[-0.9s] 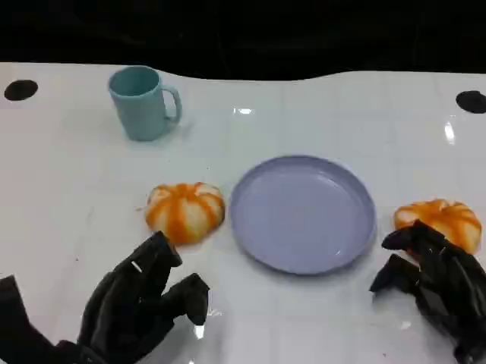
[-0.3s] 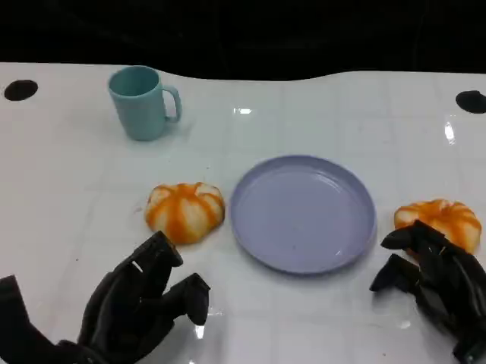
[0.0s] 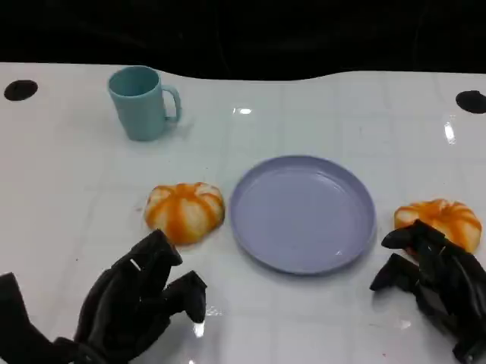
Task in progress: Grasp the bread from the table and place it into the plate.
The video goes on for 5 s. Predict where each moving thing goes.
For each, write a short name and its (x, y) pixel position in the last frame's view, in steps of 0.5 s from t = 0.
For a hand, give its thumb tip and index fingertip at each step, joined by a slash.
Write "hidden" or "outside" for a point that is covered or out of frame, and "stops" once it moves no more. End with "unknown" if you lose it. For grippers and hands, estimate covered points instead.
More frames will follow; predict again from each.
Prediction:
orange-striped bread roll: (185, 213) (185, 213) (185, 213) (185, 213) (185, 213) (185, 213) (185, 213) (184, 213) (178, 206) (192, 175) (249, 155)
left robot hand: (199, 320)/(180, 262) (202, 277)/(194, 204) (193, 248)/(199, 163) (173, 242)/(193, 153) (171, 243)/(198, 160) (178, 240)/(206, 169) (186, 236)/(207, 179) (188, 234)/(206, 184) (184, 229)/(196, 183) (198, 200)/(205, 156) (247, 183)/(260, 137)

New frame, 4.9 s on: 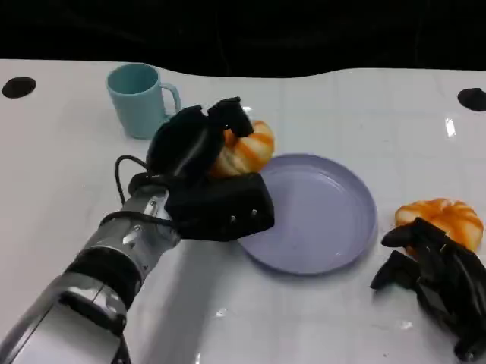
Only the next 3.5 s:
orange-striped bread roll: (238, 151) (292, 170) (296, 192) (296, 208) (295, 218) stops
left robot hand: (238, 180)/(248, 133) (286, 198)/(306, 152) (290, 214)/(315, 174) (290, 206)/(310, 148) (283, 191)/(294, 130) (266, 166)/(259, 125) (233, 243)/(214, 185) (219, 318)/(198, 257)

